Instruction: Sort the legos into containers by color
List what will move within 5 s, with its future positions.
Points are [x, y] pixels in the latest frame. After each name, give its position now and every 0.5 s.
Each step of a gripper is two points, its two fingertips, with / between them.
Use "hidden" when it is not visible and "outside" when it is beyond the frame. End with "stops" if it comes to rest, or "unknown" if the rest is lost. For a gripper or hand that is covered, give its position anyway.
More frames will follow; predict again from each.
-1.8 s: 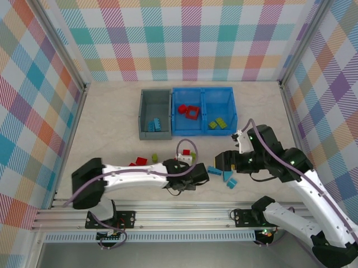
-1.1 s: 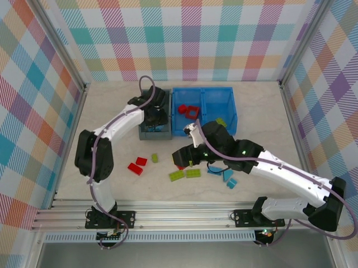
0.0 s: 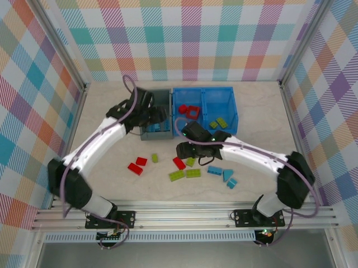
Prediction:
small red lego brick: hidden [186, 154] hidden hidden hidden hidden [187, 126] stops
robot's left gripper: [150, 118]/[163, 115] [145, 152]/[159, 152] [146, 154]/[160, 153] [149, 150]/[163, 150] [164, 143]/[178, 144] [164, 154]/[178, 155] [149, 162]/[162, 161] [148, 166]/[162, 163] [163, 165]/[176, 157] [172, 164]/[181, 158] [175, 159]/[179, 156]
robot's right gripper: [181, 152]/[194, 149] [179, 152]/[192, 150] [182, 154]/[191, 153] [185, 145]/[192, 145] [183, 121]/[191, 122] [186, 119]/[197, 119] [182, 166]/[192, 161] [190, 159]/[201, 154] [194, 159]/[206, 155] [195, 160]/[207, 156] [197, 160]/[208, 156]

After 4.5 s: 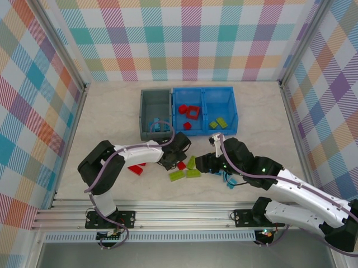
long red lego brick: [179, 163] hidden hidden hidden [183, 119] [180, 118] stops
robot's left gripper: [171, 164]/[181, 158] [175, 159]/[179, 156] [185, 114]/[191, 112] [181, 110]/[186, 110] [179, 111]/[189, 111] [166, 105]/[179, 104] [113, 148]/[127, 144] [109, 160]/[123, 156] [114, 159]/[128, 156] [150, 149]/[163, 147] [191, 147]/[206, 150]
robot's right gripper: [195, 160]/[207, 156] [197, 160]/[208, 156] [205, 135]/[219, 134] [205, 126]/[218, 126] [206, 129]/[219, 129] [195, 143]/[208, 141] [156, 160]/[169, 156] [150, 159]/[159, 157] [158, 160]/[162, 159] [208, 117]/[213, 118] [212, 108]/[216, 109]

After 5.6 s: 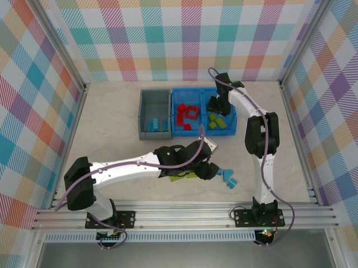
long blue lego brick: [215, 170] [216, 171] [216, 171] hidden hidden hidden hidden [162, 114] stops
robot's left gripper: [201, 158]/[214, 168] [208, 166]/[212, 181] [215, 165]/[217, 178] [211, 170]/[212, 174] [167, 120]/[172, 122] [156, 112]/[161, 112] [157, 112]/[165, 110] [152, 106]/[160, 104] [145, 125]/[159, 124] [145, 161]/[159, 165] [148, 160]/[162, 164]
robot's right gripper: [209, 111]/[217, 113] [226, 102]/[239, 106] [242, 128]/[256, 132] [240, 130]/[253, 134] [196, 139]/[206, 135] [158, 139]/[169, 133] [156, 138]/[167, 132] [159, 143]/[170, 137] [175, 159]/[190, 154] [186, 163]/[201, 166] [189, 161]/[195, 164]

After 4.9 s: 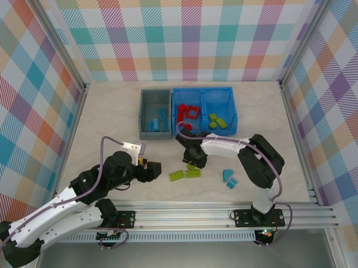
medium green lego brick: [192, 162] [202, 145] [213, 127] [221, 113] [223, 112] [224, 112] [224, 112] [224, 112] [224, 112] [224, 112] hidden
robot's left gripper: [147, 161]/[161, 164] [162, 146]/[176, 151] [193, 138]/[209, 146] [195, 137]/[211, 146] [200, 145]/[214, 155] [222, 169]/[235, 179] [222, 184]/[233, 192] [228, 183]/[239, 191] [229, 182]/[234, 187] [212, 182]/[217, 186] [166, 133]/[173, 134]
robot's right gripper: [188, 161]/[196, 165] [204, 136]/[210, 138] [218, 105]/[224, 106] [215, 109]/[226, 110] [219, 88]/[232, 89] [242, 116]/[261, 120] [244, 120]/[263, 124] [244, 120]/[263, 124] [246, 120]/[264, 125] [238, 119]/[254, 122] [193, 133]/[206, 128]

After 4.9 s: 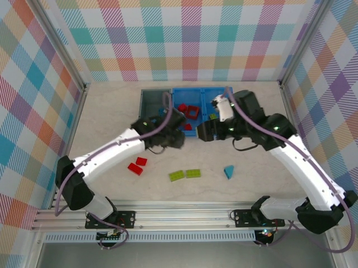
long green lego brick: [177, 175] [177, 175] [177, 175] [177, 175] [177, 175] [177, 175] hidden hidden hidden [218, 106] [211, 109]
robot's left gripper: [174, 138]/[180, 140] [151, 111]/[157, 111] [152, 108]/[159, 107] [150, 107]/[160, 106] [136, 103]/[150, 101] [123, 148]/[136, 145] [120, 155]/[132, 151] [122, 156]/[135, 152] [143, 149]/[154, 145] [189, 144]/[202, 146] [199, 150]/[212, 155]
robot's right gripper: [198, 130]/[212, 127] [158, 144]/[171, 135] [160, 143]/[173, 135] [166, 147]/[180, 139] [163, 159]/[177, 150] [168, 180]/[180, 164] [175, 183]/[183, 168] [177, 174]/[182, 167] [200, 134]/[206, 131] [215, 108]/[221, 108] [208, 107]/[215, 109]

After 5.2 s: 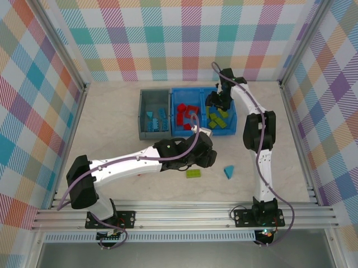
robot's left gripper: [199, 150]/[212, 155] [206, 156]/[221, 162] [224, 167]/[240, 177] [222, 169]/[234, 177] [224, 168]/[231, 173] [220, 161]/[226, 165] [221, 160]/[234, 169] [227, 163]/[234, 167] [222, 163]/[229, 166] [176, 125]/[184, 126] [153, 106]/[160, 106]
robot's right gripper: [207, 106]/[216, 109] [222, 94]/[233, 96] [250, 112]/[267, 116] [250, 120]/[266, 124] [249, 121]/[265, 126] [248, 121]/[264, 125] [246, 122]/[261, 126] [246, 122]/[262, 126] [246, 122]/[262, 126] [206, 133]/[219, 129] [170, 138]/[181, 132]

